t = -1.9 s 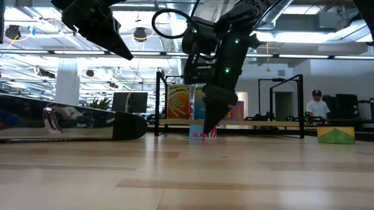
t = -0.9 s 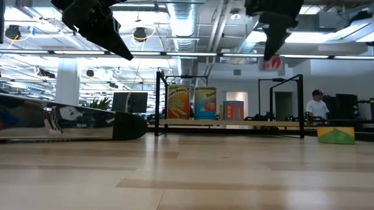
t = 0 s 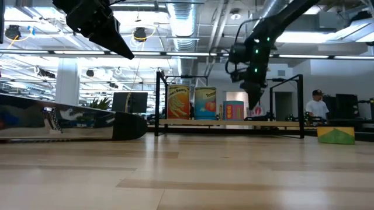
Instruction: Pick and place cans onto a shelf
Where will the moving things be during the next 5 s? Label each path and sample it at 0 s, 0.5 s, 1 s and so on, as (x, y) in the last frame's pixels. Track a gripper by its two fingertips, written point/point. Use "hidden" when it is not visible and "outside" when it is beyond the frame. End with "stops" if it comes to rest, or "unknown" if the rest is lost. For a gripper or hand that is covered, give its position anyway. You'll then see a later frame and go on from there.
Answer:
short yellow and green can: (336, 135) (336, 135) (336, 135) (336, 135) (336, 135) (336, 135) (336, 135) (322, 124) (300, 105) (277, 87) (267, 92)
robot's right gripper: (250, 109)/(250, 109) (245, 115)/(246, 115) (250, 116)/(251, 115) (250, 96)/(251, 96) (285, 62)/(285, 64) (321, 61)/(323, 61) (337, 104)/(342, 100) (330, 129)/(336, 125) (330, 136)/(335, 134) (281, 87)/(281, 87) (264, 86)/(264, 86)

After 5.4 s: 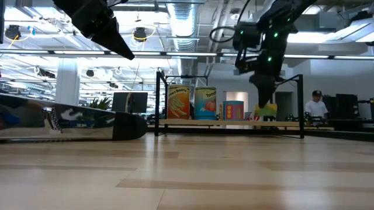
short yellow and green can: (266, 110) (262, 115) stops
robot's left gripper: (134, 58)/(134, 58) (133, 59)/(133, 58) (133, 58)/(133, 58) (133, 58)/(133, 58) (133, 58)/(133, 58) (132, 59)/(132, 59) (121, 67)/(120, 66) (91, 57)/(90, 54) (85, 35)/(82, 33) (67, 16)/(63, 13) (75, 34)/(72, 32)
robot's right gripper: (260, 107)/(260, 107) (254, 113)/(255, 112) (255, 112)/(257, 111) (260, 92)/(263, 91) (268, 94)/(270, 93) (291, 24)/(288, 35) outside outside/(266, 1) (323, 5)/(306, 15) (287, 38)/(278, 45) (297, 88)/(289, 95)

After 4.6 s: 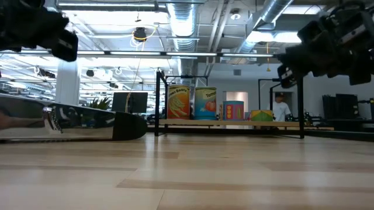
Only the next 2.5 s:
robot's left gripper: (64, 18)/(59, 15) (76, 34)/(72, 33) stops
robot's right gripper: (287, 46)/(277, 53) (302, 97)/(294, 105) (317, 119)/(309, 126) stops

